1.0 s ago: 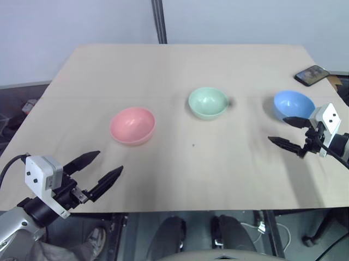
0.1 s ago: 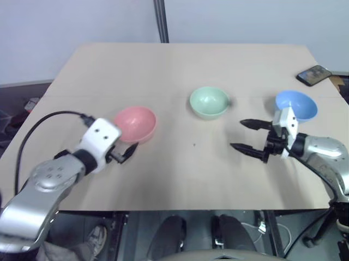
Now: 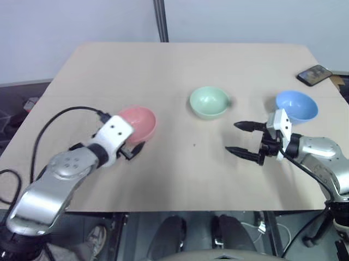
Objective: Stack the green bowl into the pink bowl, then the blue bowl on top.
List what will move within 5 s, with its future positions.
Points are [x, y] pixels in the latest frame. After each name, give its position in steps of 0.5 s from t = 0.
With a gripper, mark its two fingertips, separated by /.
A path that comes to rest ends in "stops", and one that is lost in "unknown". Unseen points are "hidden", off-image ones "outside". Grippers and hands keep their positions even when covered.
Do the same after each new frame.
pink bowl: [133, 126] [133, 126] [194, 139] [195, 141] [197, 144] [200, 147] [199, 145] stops
green bowl: [208, 103] [208, 103] [208, 103] [208, 103] [206, 99] [203, 95] [207, 107] [211, 119] [199, 139] stops
blue bowl: [293, 105] [293, 105] [293, 105] [293, 105] [293, 105] [293, 105] [293, 105] [293, 105] [293, 105] [299, 101] [301, 105]
left gripper: [126, 131]/[145, 141] [140, 130]/[152, 140] [197, 155]/[201, 162] [193, 132]/[200, 159] [153, 134]/[169, 157] [127, 139]/[147, 160] [131, 135]/[151, 156] [135, 130]/[154, 152] [142, 135]/[158, 160] [149, 129]/[160, 159] [147, 135]/[160, 163]
right gripper: [233, 125]/[225, 147] [232, 122]/[223, 148] [245, 125]/[232, 147] [246, 115]/[233, 138] [224, 110]/[217, 125] [202, 113]/[202, 116] [207, 126]/[207, 130] [213, 139]/[213, 143] [211, 113]/[209, 140] [264, 97]/[251, 107] [282, 92]/[268, 95]

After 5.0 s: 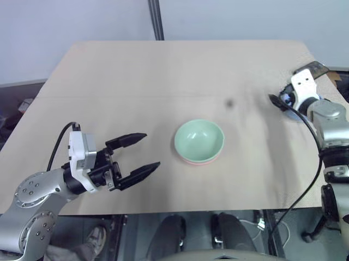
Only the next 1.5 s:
blue bowl: [301, 105] [273, 110] [239, 122] [205, 134]
left gripper: [147, 135]/[160, 163] [143, 133]/[158, 159] [139, 132]/[155, 156] [135, 131]/[152, 153]
right gripper: [282, 92]/[268, 95] [259, 112]/[251, 116] [229, 130]/[224, 136] [200, 148]/[197, 156]

